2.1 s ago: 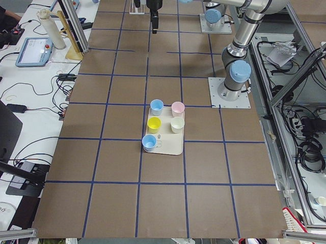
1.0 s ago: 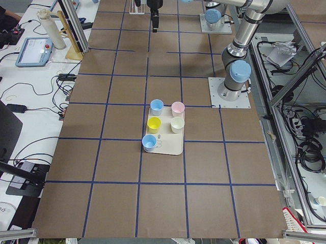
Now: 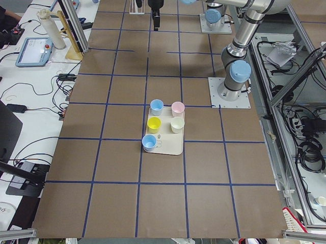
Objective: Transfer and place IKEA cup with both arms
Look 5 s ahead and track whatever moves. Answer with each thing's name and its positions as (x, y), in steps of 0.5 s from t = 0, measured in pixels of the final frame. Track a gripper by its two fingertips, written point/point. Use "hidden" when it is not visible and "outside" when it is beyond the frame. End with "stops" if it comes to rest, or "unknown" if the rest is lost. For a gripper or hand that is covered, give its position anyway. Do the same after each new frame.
robot's left gripper: (156, 31)/(154, 18) (158, 36)/(157, 23) (159, 44)/(157, 29) (160, 33)/(157, 18) (158, 16)/(156, 2) (155, 13)/outside (156, 9)/outside (157, 5)/outside (156, 0)/outside outside outside

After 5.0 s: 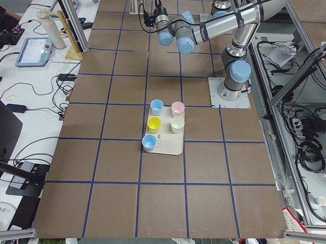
grey cup: hidden (155, 5) hidden hidden hidden hidden hidden hidden hidden hidden (177, 142)
robot's left gripper: outside (156, 5)/(156, 5) (159, 32)/(158, 31) (170, 66)/(170, 65) (183, 90)/(183, 90) (191, 118)/(191, 117) (181, 136)/(182, 135) (176, 142)/(177, 142) (176, 146)/(176, 145) (175, 149)/(175, 146) (172, 151)/(174, 135)

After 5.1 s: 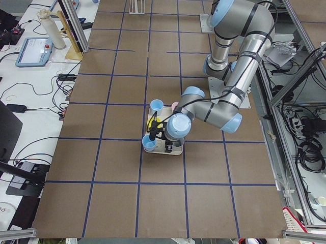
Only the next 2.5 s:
robot's left gripper: (168, 146)/(170, 130) (144, 111)/(148, 96) (141, 69)/(144, 57) (152, 43)/(152, 32) (156, 35)/(156, 26) (155, 38)/(154, 28)

